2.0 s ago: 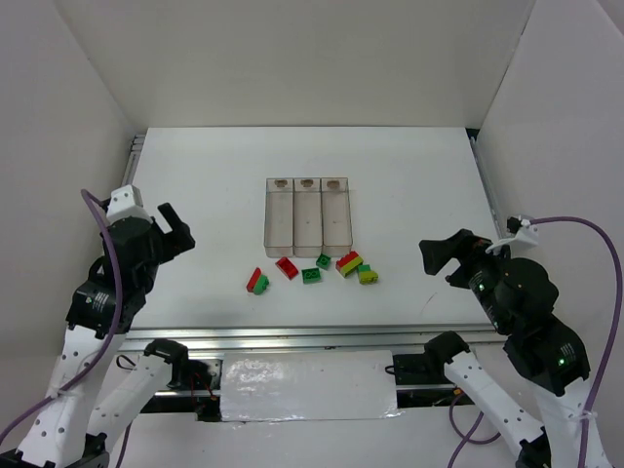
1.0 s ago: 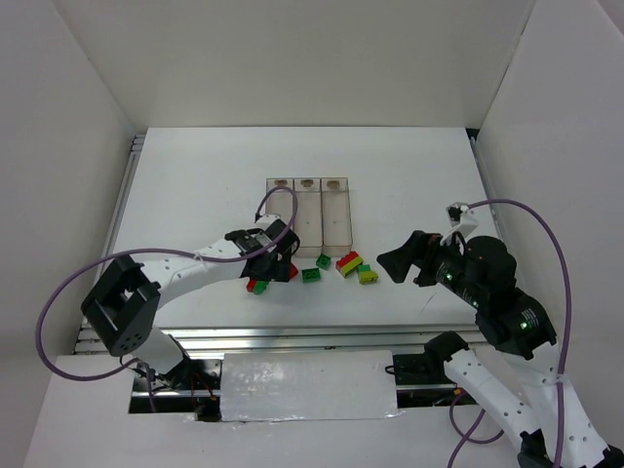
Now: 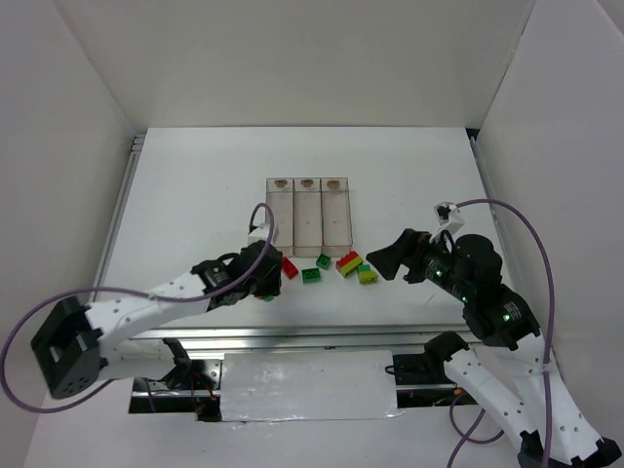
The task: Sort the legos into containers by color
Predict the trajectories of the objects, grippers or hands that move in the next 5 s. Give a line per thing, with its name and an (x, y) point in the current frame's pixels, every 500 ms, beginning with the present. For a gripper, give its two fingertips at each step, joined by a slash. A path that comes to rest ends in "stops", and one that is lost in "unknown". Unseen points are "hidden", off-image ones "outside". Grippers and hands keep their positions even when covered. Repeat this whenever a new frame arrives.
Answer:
red rectangular brick: (259, 288) (291, 273) (297, 277) hidden hidden (327, 281) (327, 283) (323, 278) (323, 277) (320, 268) (319, 262)
green curved brick: (267, 292) hidden hidden hidden hidden (335, 290) (335, 294) (331, 288) (331, 287) (328, 279) (327, 273)
robot's left gripper: (262, 279)/(280, 282) (293, 275)/(306, 289) (300, 270)/(312, 287) (299, 268)/(312, 287) (285, 239)/(315, 261) (304, 272)/(322, 299) (321, 289)/(327, 302) (317, 281)/(322, 295) (321, 282)/(326, 296) (315, 274)/(321, 287) (313, 267)/(318, 279)
robot's right gripper: (366, 252)/(392, 252) (308, 256)/(331, 259) (292, 271)/(312, 271) (287, 279)/(297, 278) (306, 259)/(313, 254) (326, 288)/(324, 276) (325, 293)/(322, 282) (334, 299)/(326, 277) (330, 287)/(326, 273) (326, 282)/(323, 269) (325, 285)/(321, 269)

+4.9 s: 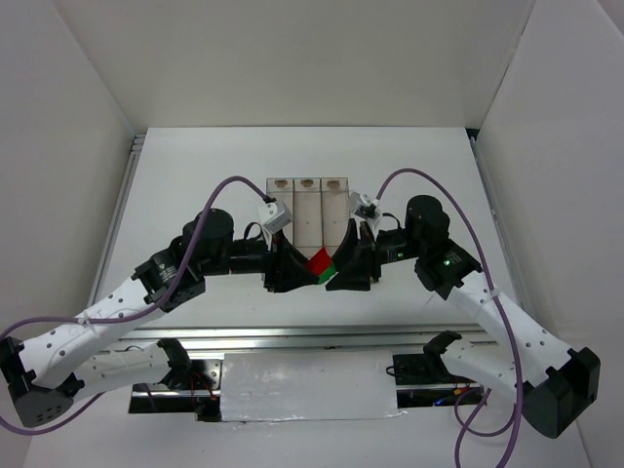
red rectangular brick: (319, 261) (320, 263) (294, 224) (283, 199) (277, 221) stops
green curved brick: (327, 273) (328, 274) (323, 269) (336, 238) (343, 234) hidden (303, 225) (303, 225) hidden hidden hidden
robot's left gripper: (313, 266)/(318, 279) (314, 268)/(319, 281) (289, 233)/(298, 240) (274, 212)/(287, 210) (263, 218)/(292, 212) (231, 227)/(262, 216) (188, 245)/(225, 239) stops
robot's right gripper: (325, 285)/(321, 270) (323, 279)/(320, 268) (323, 274)/(323, 266) (332, 239)/(340, 237) (340, 236)/(349, 235) (305, 197)/(317, 197) (298, 212)/(324, 211) (298, 240)/(330, 238) (299, 268)/(324, 264) (300, 272)/(319, 269) (300, 271)/(318, 269)

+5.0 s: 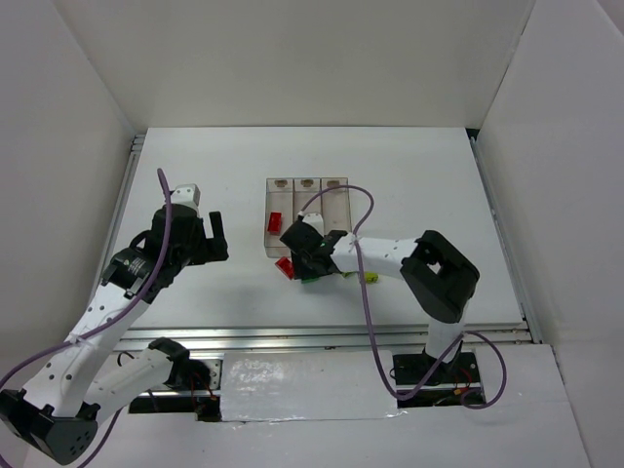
green rectangular brick: (311, 275) hidden (305, 242) (305, 242) hidden hidden hidden (304, 242) stops
small green square brick: hidden (323, 261) (323, 261) hidden hidden hidden hidden hidden hidden (302, 196) (302, 196)
robot's left gripper: (189, 247)/(226, 243) (188, 247)/(225, 243) (188, 247)/(224, 242) (189, 246)/(225, 242) (189, 245)/(225, 241) (188, 245)/(225, 241) (189, 245)/(225, 241) (189, 245)/(225, 241) (189, 246)/(225, 242) (208, 264)/(242, 254) (262, 277)/(291, 263)
robot's right gripper: (301, 272)/(318, 270) (293, 229)/(311, 228) (298, 217)/(326, 215) (308, 256)/(335, 251) (313, 258)/(333, 259) (315, 258)/(334, 260) (317, 261)/(330, 262) (303, 224)/(316, 225) (296, 209)/(324, 205) (314, 220)/(347, 218) (333, 235)/(366, 237)

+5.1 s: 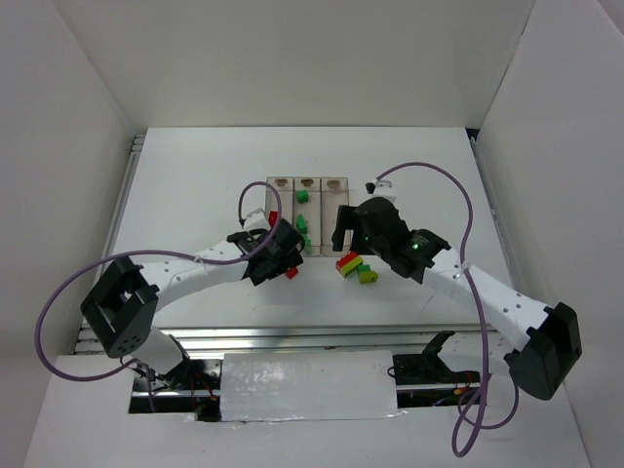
red rectangular brick: (287, 267) (287, 267) (281, 271) hidden (274, 229) (278, 236) hidden (283, 245) stops
robot's left gripper: (265, 275)/(294, 260) (272, 273)/(298, 259) (282, 269)/(288, 265) (264, 255)/(277, 249) (262, 217)/(275, 216) (265, 224)/(293, 224) (276, 240)/(302, 240) (278, 243)/(308, 243) (259, 222)/(293, 219) (219, 250)/(255, 248) (214, 256)/(250, 257)
robot's right gripper: (334, 236)/(367, 238) (338, 238)/(371, 240) (340, 240)/(374, 241) (340, 239)/(374, 240) (336, 240)/(369, 240) (337, 240)/(370, 240) (337, 240)/(370, 241) (339, 240)/(372, 241) (344, 249)/(376, 254) (351, 269)/(383, 273) (354, 274)/(381, 279)

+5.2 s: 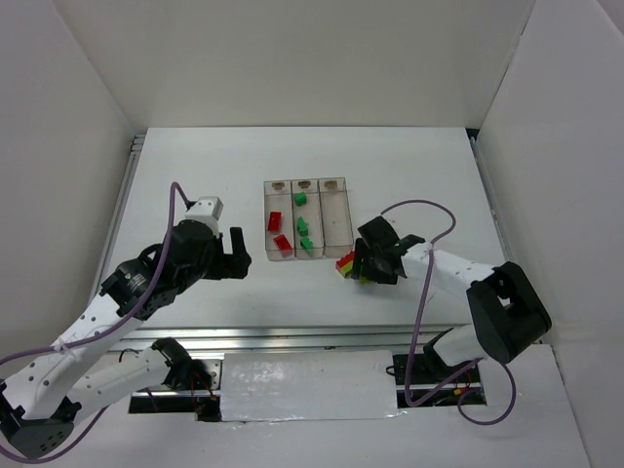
small green square brick: hidden hidden hidden (328, 280) (323, 280) (322, 280) (321, 249) (321, 206) hidden (304, 220) (304, 220)
short lime brick: (368, 277) (368, 277) hidden hidden hidden hidden (328, 275) (341, 267) hidden hidden hidden
robot's left gripper: (214, 256)/(250, 258) (218, 258)/(253, 260) (224, 258)/(258, 260) (288, 261)/(312, 258) (318, 274)/(336, 272) (323, 274)/(332, 273) (310, 242)/(320, 242) (312, 201)/(325, 200) (303, 194)/(316, 192) (291, 204)/(320, 199) (230, 207)/(265, 198)
robot's right gripper: (356, 276)/(379, 280) (357, 278)/(379, 281) (353, 279)/(372, 281) (327, 290)/(343, 282) (320, 290)/(335, 279) (322, 288)/(337, 276) (321, 283)/(337, 272) (336, 271)/(355, 264) (343, 266)/(362, 261) (350, 252)/(369, 251) (325, 220)/(343, 220)

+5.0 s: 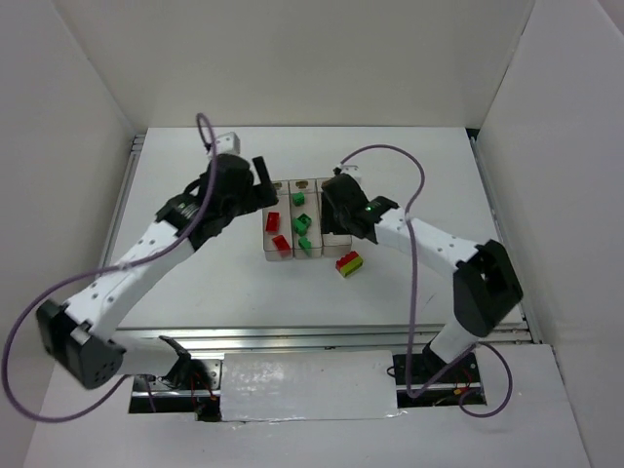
long red studded brick: (346, 259) (346, 259) (346, 259) (346, 259) (346, 262) hidden (317, 268) (308, 270) (309, 272) (312, 279) (313, 286)
long lime brick: (351, 266) (351, 266) (351, 266) (351, 266) (351, 266) hidden hidden hidden hidden (325, 279) (324, 282)
robot's left gripper: (240, 200)/(274, 191) (193, 249)/(230, 245) (196, 252)/(232, 250) (197, 252)/(234, 251) (197, 252)/(234, 250) (210, 254)/(244, 252) (276, 254)/(300, 250) (298, 256)/(317, 254) (306, 253)/(316, 253) (309, 257)/(317, 260) (317, 270)/(319, 278)
robot's right gripper: (327, 225)/(345, 224) (319, 204)/(350, 205) (343, 240)/(375, 249) (340, 256)/(368, 268) (341, 261)/(365, 271) (343, 267)/(359, 271) (314, 278)/(331, 273) (303, 278)/(319, 271) (303, 274)/(320, 268) (319, 284)/(339, 264) (315, 294)/(319, 282)

